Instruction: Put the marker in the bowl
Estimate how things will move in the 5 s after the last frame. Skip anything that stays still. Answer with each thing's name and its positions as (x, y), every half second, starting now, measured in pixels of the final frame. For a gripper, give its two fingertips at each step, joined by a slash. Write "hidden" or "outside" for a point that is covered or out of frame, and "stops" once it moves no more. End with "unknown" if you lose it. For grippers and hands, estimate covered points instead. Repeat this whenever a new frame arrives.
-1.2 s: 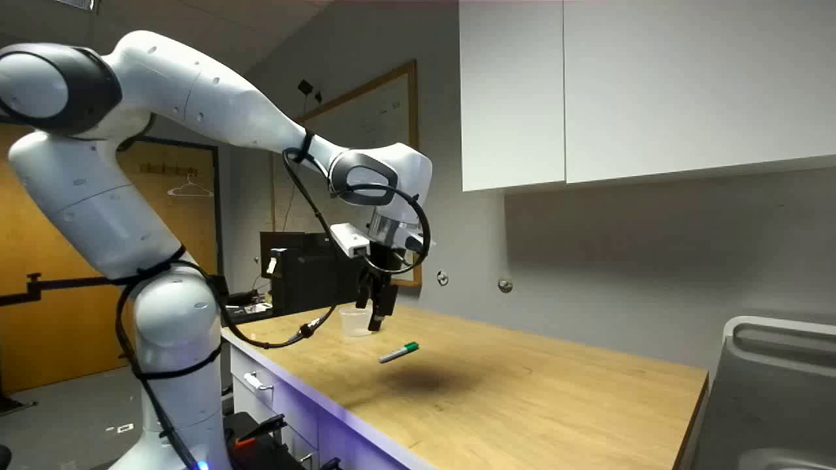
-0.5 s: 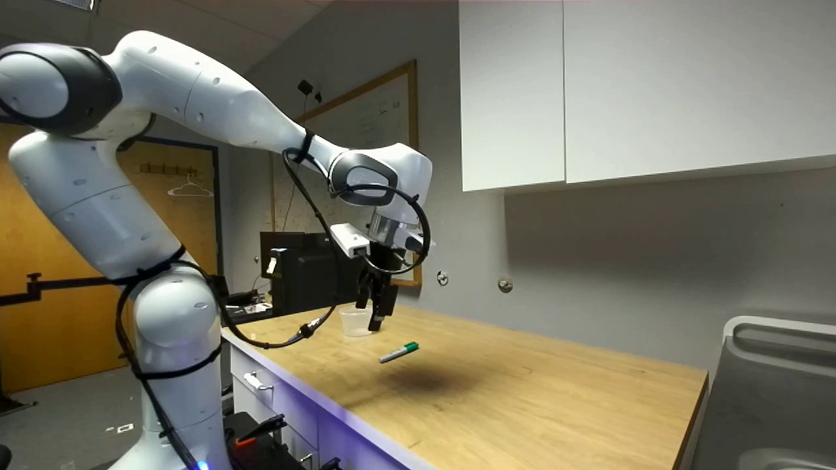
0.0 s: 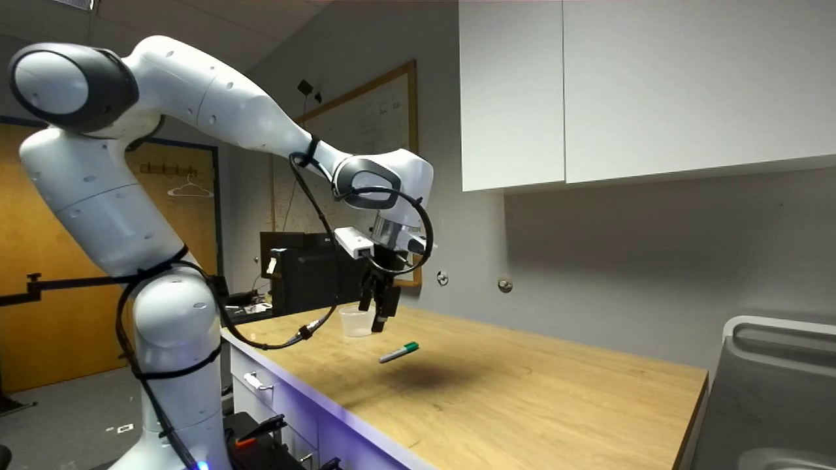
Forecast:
green-capped marker: (400, 352) (400, 352) (400, 352) (400, 352) (400, 352) (401, 334) (403, 316) (399, 297) (379, 278) (370, 280) (370, 296)
gripper: (376, 331)/(363, 311) (397, 318)/(382, 306) (403, 319)/(388, 312) (411, 343)/(395, 337) (412, 354)/(402, 350) (411, 351)/(407, 350) (414, 336)/(411, 335) (404, 292)/(402, 292) (382, 274)/(380, 273) (374, 276)/(372, 275) (374, 293)/(372, 293)

